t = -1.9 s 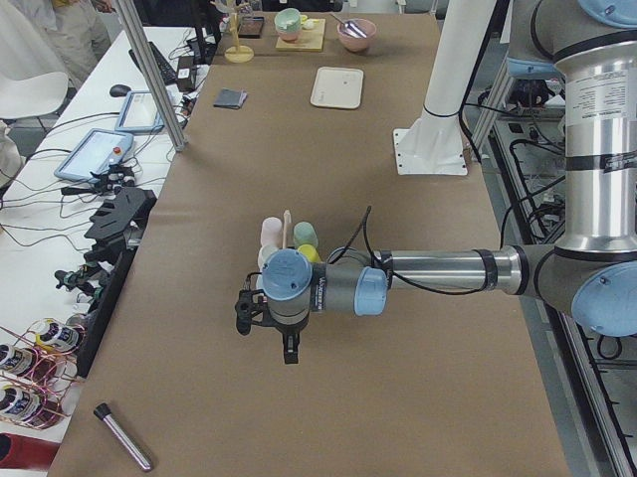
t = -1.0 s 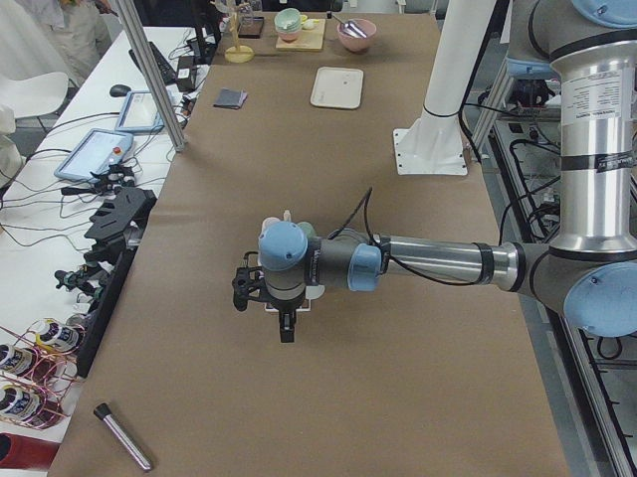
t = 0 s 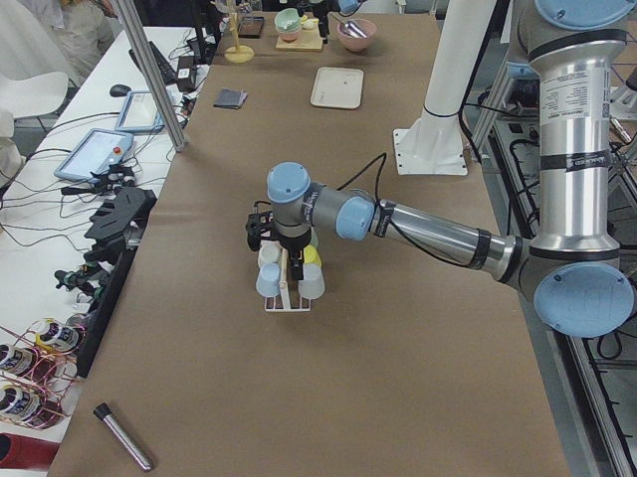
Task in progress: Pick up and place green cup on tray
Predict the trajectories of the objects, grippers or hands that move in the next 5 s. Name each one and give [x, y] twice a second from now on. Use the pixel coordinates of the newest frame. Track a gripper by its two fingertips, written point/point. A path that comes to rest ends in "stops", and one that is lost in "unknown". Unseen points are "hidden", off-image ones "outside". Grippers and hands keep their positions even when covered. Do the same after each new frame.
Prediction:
robot's left gripper: [298, 277]/[297, 247] [300, 264]/[301, 235] [315, 237]/[317, 212] [337, 218]/[338, 196] [351, 211]/[356, 192] [361, 212]/[374, 198] [363, 217]/[384, 214] [369, 218]/[394, 223] [363, 211]/[387, 225] [360, 210]/[379, 229] [358, 211]/[371, 230]
robot's right gripper: [327, 44]/[328, 35] [328, 53]/[329, 43] [330, 59]/[330, 49] [332, 61]/[333, 51] [335, 66]/[335, 58] [337, 68]/[337, 62] [338, 70]/[338, 63] stops

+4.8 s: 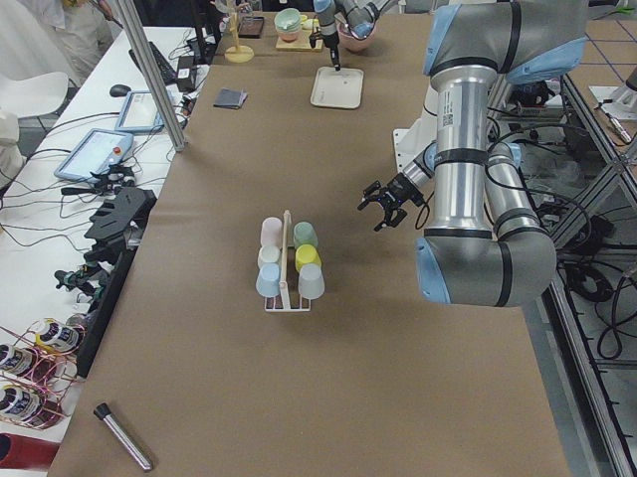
cream tray: [337, 87] [338, 87] [339, 87] [339, 86] [339, 86] [338, 85] [338, 80] [337, 78] [333, 89] [330, 108] [329, 124]
robot's left gripper: [359, 211]/[374, 230] [353, 209]/[364, 228] [348, 213]/[358, 234] [347, 224]/[358, 245] [346, 224]/[356, 246] [345, 224]/[355, 245] [342, 222]/[352, 244] [333, 222]/[343, 244] [324, 224]/[333, 247] [320, 225]/[329, 249] [318, 227]/[327, 251]
robot's right gripper: [339, 70]/[339, 67] [339, 70]/[339, 68] [339, 69]/[339, 68] [339, 69]/[339, 68] [338, 66]/[338, 66] [337, 62]/[337, 61] [338, 59]/[338, 58] [338, 58]/[338, 57] [330, 67]/[330, 67] [326, 87]/[326, 87] [321, 102]/[321, 102]

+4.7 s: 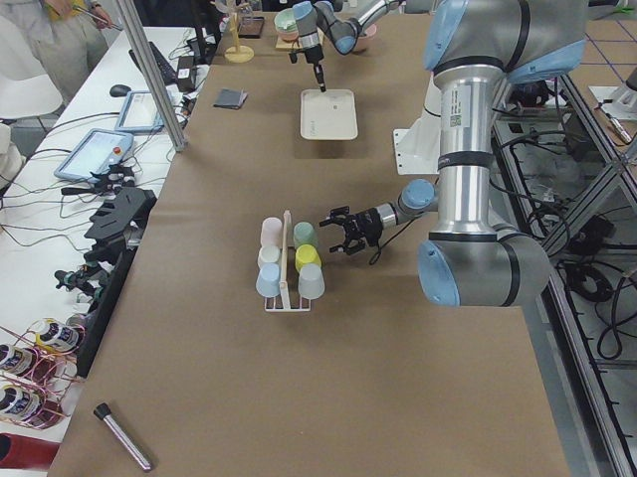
cream tray: [328, 114] [329, 129] [329, 144] [328, 154] [325, 158] [325, 161] [325, 164] stops
robot's left gripper: [319, 226]/[329, 250] [317, 228]/[327, 251] [318, 229]/[328, 252] [313, 231]/[326, 253] [306, 231]/[320, 254] stops
robot's right gripper: [324, 93]/[324, 93] [322, 107]/[322, 106] [324, 119]/[324, 119] [323, 128]/[323, 128] [323, 131]/[323, 131] [323, 133]/[324, 132] [326, 135]/[326, 134] [327, 134]/[327, 133] [321, 131]/[322, 126] [307, 111]/[310, 106] [302, 91]/[302, 86]

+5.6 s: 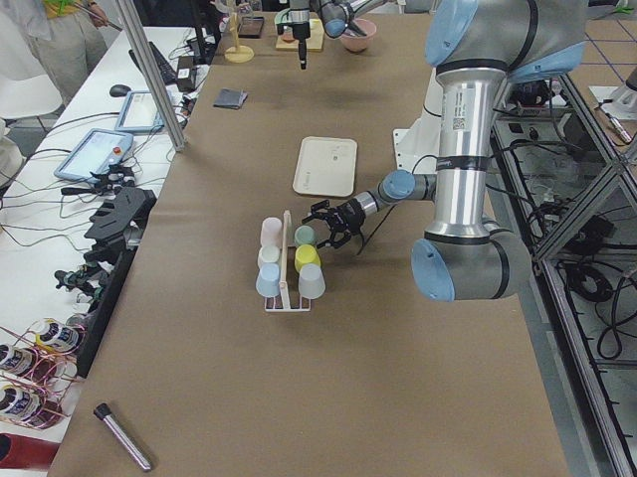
robot's right gripper: [304, 70]/[305, 66] [301, 55]/[302, 52] [306, 47]/[307, 43] [307, 34]/[309, 28] [309, 22]/[311, 14] [314, 16]/[315, 7] stops

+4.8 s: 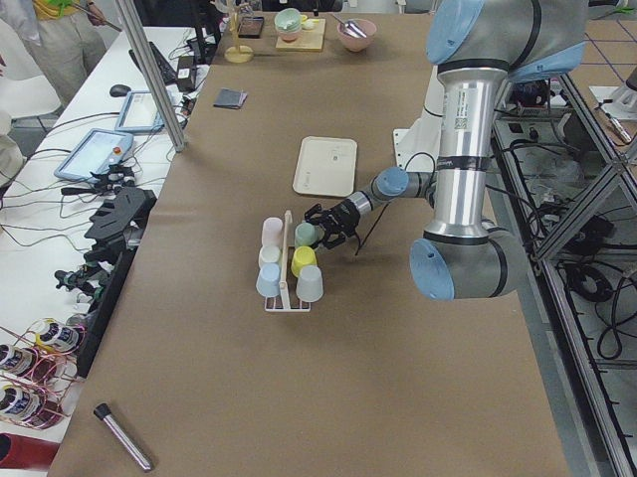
green cup: [307, 236] [306, 233] [305, 232] [304, 231] [302, 229] [300, 226] [299, 222] [298, 219] [297, 215] [295, 210] [294, 205]
robot's left gripper: [297, 232]/[309, 249] [297, 229]/[309, 245] [296, 228]/[308, 244] [295, 226]/[307, 242] [293, 224]/[306, 239] [290, 219]/[303, 235] [289, 216]/[302, 232] [289, 213]/[302, 228] [286, 208]/[300, 223] [285, 205]/[300, 221] [282, 197]/[296, 214]

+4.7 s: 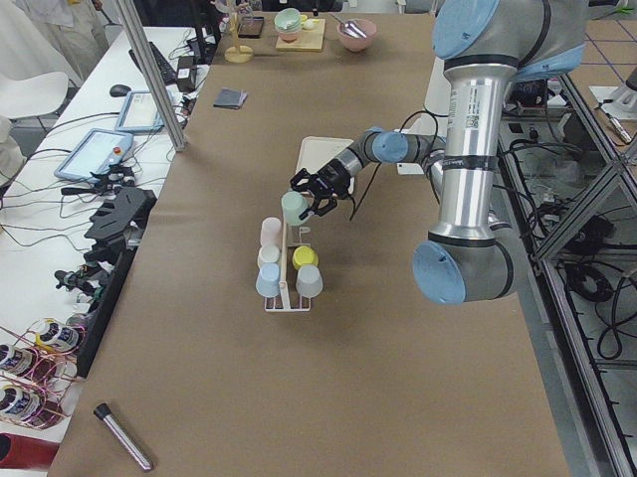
green cup: [295, 209] [293, 203] [291, 197] [294, 193] [302, 189] [309, 186] [314, 178] [316, 169] [316, 162] [318, 160] [320, 157]
robot's left gripper: [284, 202]/[299, 218] [281, 193]/[294, 210] [279, 187]/[292, 205] [283, 189]/[296, 207] [288, 185]/[300, 200] [304, 191]/[314, 195] [311, 185]/[319, 180] [311, 175]/[318, 167] [311, 169]/[318, 161] [311, 166]/[317, 157] [315, 165]/[320, 155]

